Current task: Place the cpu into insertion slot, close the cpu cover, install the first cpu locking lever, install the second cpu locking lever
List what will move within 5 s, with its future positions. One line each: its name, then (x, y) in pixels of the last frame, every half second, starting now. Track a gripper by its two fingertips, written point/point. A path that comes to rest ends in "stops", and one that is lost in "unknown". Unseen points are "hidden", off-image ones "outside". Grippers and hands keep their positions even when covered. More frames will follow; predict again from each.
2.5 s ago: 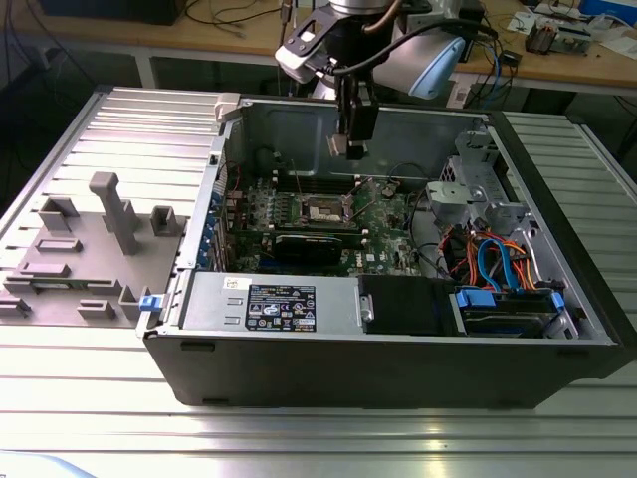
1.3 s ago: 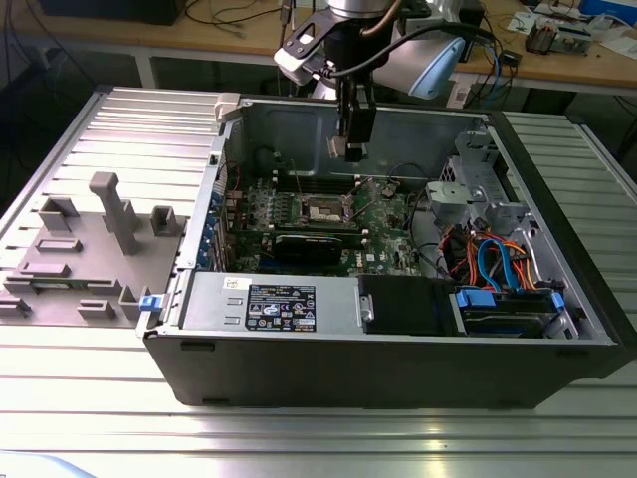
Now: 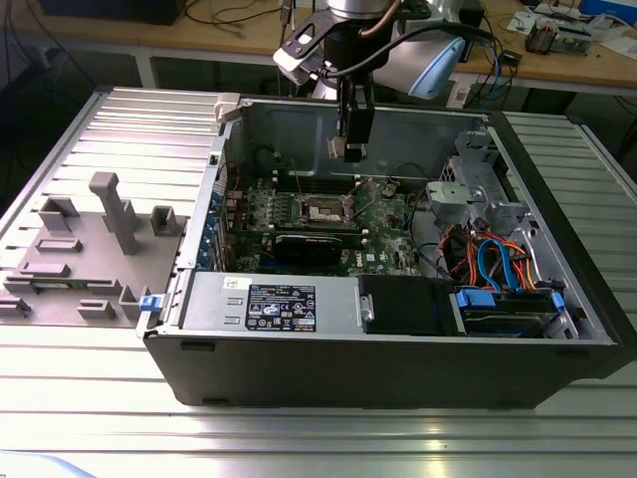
silver CPU chip: (346, 147) (346, 148) (346, 148) (345, 148) (345, 148) (345, 148) (345, 151) (344, 158) (342, 165) stops
gripper: (351, 160)/(347, 141) (351, 160)/(347, 141) (350, 161)/(346, 142) (349, 161)/(345, 142) (349, 161)/(345, 142) (349, 161)/(345, 142) (346, 161)/(343, 142) (345, 169)/(341, 150) (345, 177)/(342, 158) stops

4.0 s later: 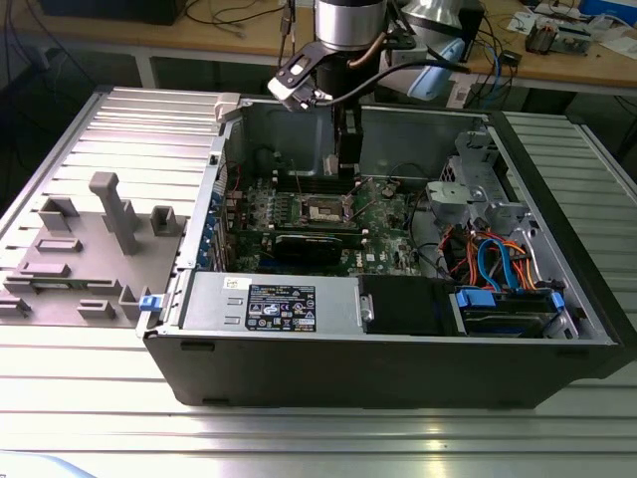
silver CPU chip: (342, 165) (342, 166) (341, 167) (340, 168) (340, 169) (339, 171) (338, 174) (337, 176) (335, 183) (333, 188) (330, 193)
gripper: (345, 177)/(342, 158) (343, 180)/(341, 161) (343, 180)/(340, 160) (343, 180)/(340, 160) (342, 180)/(340, 161) (342, 182)/(340, 162) (341, 185)/(339, 165) (340, 188)/(338, 169) (339, 195)/(337, 175) (334, 201)/(333, 181) (332, 207)/(330, 187)

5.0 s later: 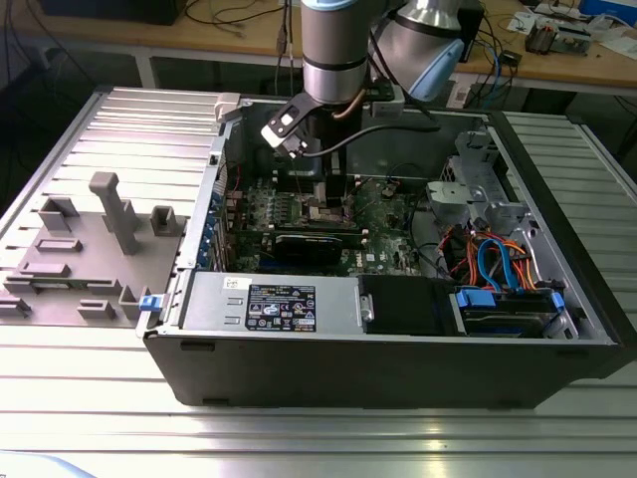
silver CPU chip: (330, 193) (329, 196) (328, 199) (327, 203) (325, 205) stops
gripper: (332, 207)/(330, 187) (329, 212)/(328, 192) (329, 214)/(327, 194) (327, 215)/(326, 196) (327, 217)/(326, 198) stops

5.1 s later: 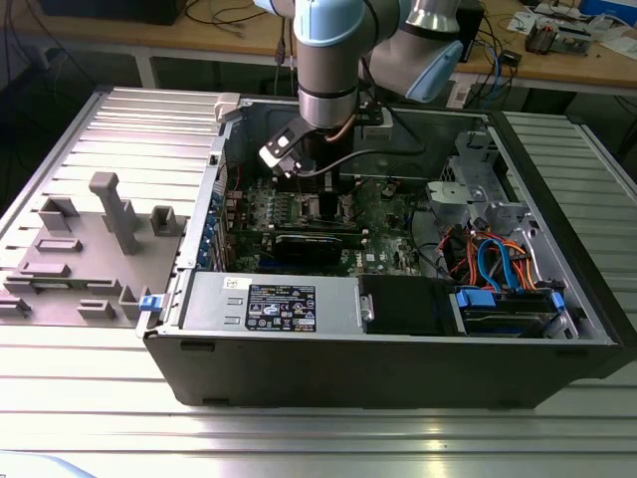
gripper: (327, 221)/(326, 199) (327, 217)/(326, 195) (326, 212)/(326, 196) (325, 205)/(325, 201) (325, 203)/(325, 203) (324, 203)/(324, 203) stops

